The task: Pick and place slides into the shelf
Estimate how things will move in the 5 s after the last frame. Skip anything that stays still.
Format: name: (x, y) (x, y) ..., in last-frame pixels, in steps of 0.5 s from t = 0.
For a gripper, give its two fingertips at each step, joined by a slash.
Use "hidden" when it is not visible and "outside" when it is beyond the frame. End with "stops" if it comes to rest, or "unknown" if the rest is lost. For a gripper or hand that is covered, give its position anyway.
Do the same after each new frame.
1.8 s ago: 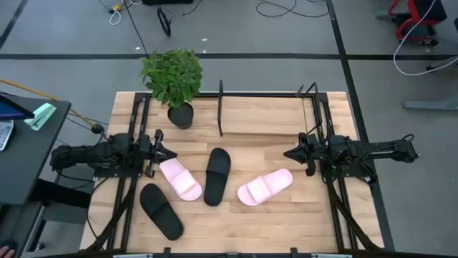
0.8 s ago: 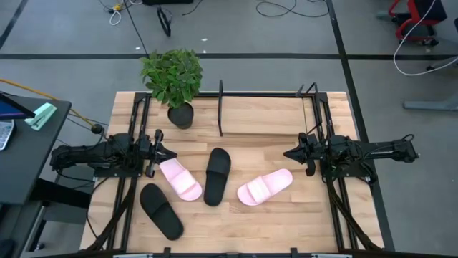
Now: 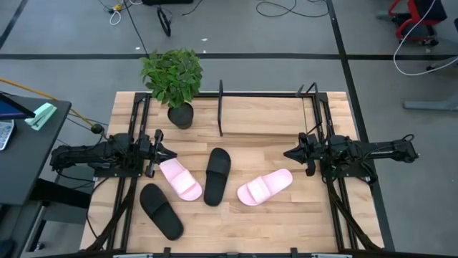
robot's left gripper: (177, 155)/(177, 157) (177, 155)/(177, 157) (177, 155)/(177, 156) (177, 155)/(177, 157) (177, 155)/(177, 157) (177, 155)/(177, 156) (177, 155)/(177, 157) (177, 155)/(177, 156) (174, 151)/(174, 152) (174, 137)/(174, 138) (180, 137)/(180, 137)
robot's right gripper: (283, 155)/(283, 154) (283, 155)/(283, 154) (283, 155)/(283, 154) (283, 155)/(283, 154) (283, 155)/(283, 154) (283, 155)/(283, 154) (283, 155)/(283, 154) (283, 155)/(283, 154) (283, 153)/(283, 152) (283, 150)/(283, 149) (285, 142)/(285, 142)

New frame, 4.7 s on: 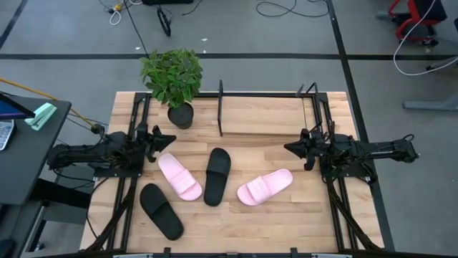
robot's left gripper: (177, 137)/(177, 137) (180, 137)/(180, 138) (177, 132)/(177, 132) (173, 120)/(173, 121) (186, 127)/(186, 128) (194, 138)/(195, 140) stops
robot's right gripper: (284, 146)/(284, 146) (285, 142)/(285, 142) (286, 137)/(286, 137) (270, 124)/(270, 123) (256, 127)/(256, 126) (261, 155)/(261, 152) (264, 168)/(266, 164) (267, 172)/(270, 168) (277, 179)/(282, 175) (275, 179)/(279, 175) (279, 176)/(284, 172)

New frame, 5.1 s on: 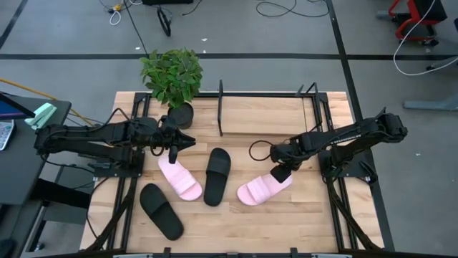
pink slide sandal: (265, 187) (265, 187) (265, 187) (262, 188) (255, 192) (253, 186) (261, 162) (277, 126) (287, 121) (293, 118) (295, 118)
robot's left gripper: (195, 140)/(196, 143) (195, 140)/(196, 143) (195, 140)/(196, 143) (195, 140)/(196, 143) (195, 140)/(196, 143) (195, 140)/(196, 143) (195, 141)/(196, 143) (196, 139)/(196, 142) (197, 137)/(198, 140) (208, 146)/(208, 150) (219, 147)/(219, 150)
robot's right gripper: (282, 174)/(287, 170) (288, 173)/(293, 169) (286, 178)/(294, 173) (280, 181)/(287, 177) (274, 179)/(277, 177) (270, 178)/(270, 177) (282, 142)/(283, 141) (296, 104)/(297, 102) (297, 99)/(297, 98) (303, 93)/(303, 91) (299, 94)/(299, 93)

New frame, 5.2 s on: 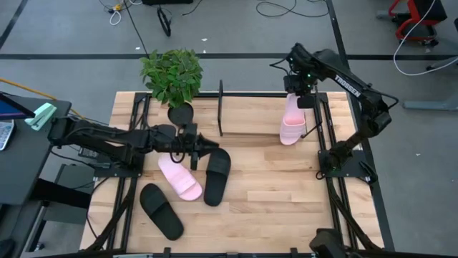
robot's left gripper: (219, 145)/(220, 148) (219, 135)/(219, 138) (218, 135)/(219, 138) (218, 133)/(219, 136) (218, 133)/(219, 135) (218, 132)/(219, 135) (218, 133)/(219, 134) (218, 133)/(219, 134) (218, 133)/(218, 135) (217, 134)/(217, 136) (214, 135)/(215, 137)
robot's right gripper: (296, 95)/(296, 94) (300, 91)/(300, 90) (301, 90)/(301, 89) (300, 89)/(300, 88) (295, 92)/(295, 91) (294, 92)/(294, 91) (294, 93)/(295, 91) (294, 95)/(295, 91) (294, 97)/(296, 91) (296, 109)/(297, 105) (286, 119)/(288, 114)

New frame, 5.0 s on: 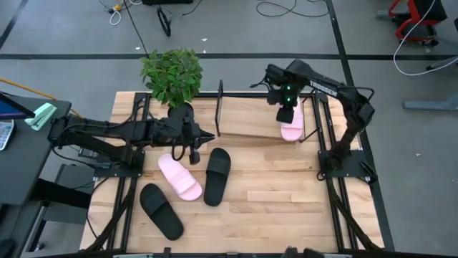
pink slide sandal: (180, 177) (180, 177) (180, 177) (180, 177) (180, 177) (180, 177) (180, 177) (181, 178) (183, 179) (187, 185) (193, 191)
robot's left gripper: (214, 135)/(215, 137) (207, 143)/(207, 146) (197, 162)/(198, 163) (188, 173)/(188, 174) (182, 172)/(184, 175) (175, 170)/(180, 176) (179, 172)/(184, 179) (183, 174)/(187, 180) (186, 177)/(186, 177) (187, 181)/(187, 181) (191, 187)/(191, 187)
robot's right gripper: (286, 119)/(288, 114) (272, 142)/(274, 137) (267, 169)/(269, 164) (263, 191)/(266, 186) (263, 196)/(266, 191) (264, 195)/(267, 190) (264, 197)/(267, 192) (264, 197)/(267, 192) (264, 195)/(267, 191) stops

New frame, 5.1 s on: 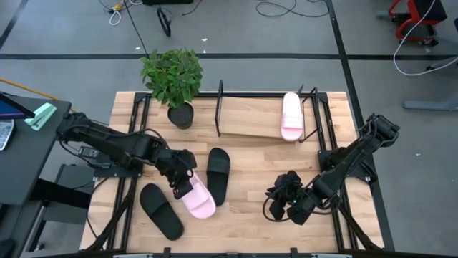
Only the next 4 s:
pink slide sandal: (194, 192) (218, 192) (241, 179) (254, 149) (257, 131) (263, 122) (266, 118) (269, 113) (275, 117)
robot's left gripper: (193, 188)/(193, 188) (213, 196)/(213, 196) (245, 172)/(245, 172) (253, 148)/(253, 148) (259, 125)/(259, 125) (261, 123)/(261, 123) (266, 120)/(266, 120) (267, 116)/(267, 116) (274, 119)/(274, 119)
robot's right gripper: (266, 193)/(267, 190) (268, 198)/(270, 195) (280, 194)/(281, 191) (284, 188)/(285, 186) (279, 179)/(280, 177) (273, 167)/(274, 166) stops

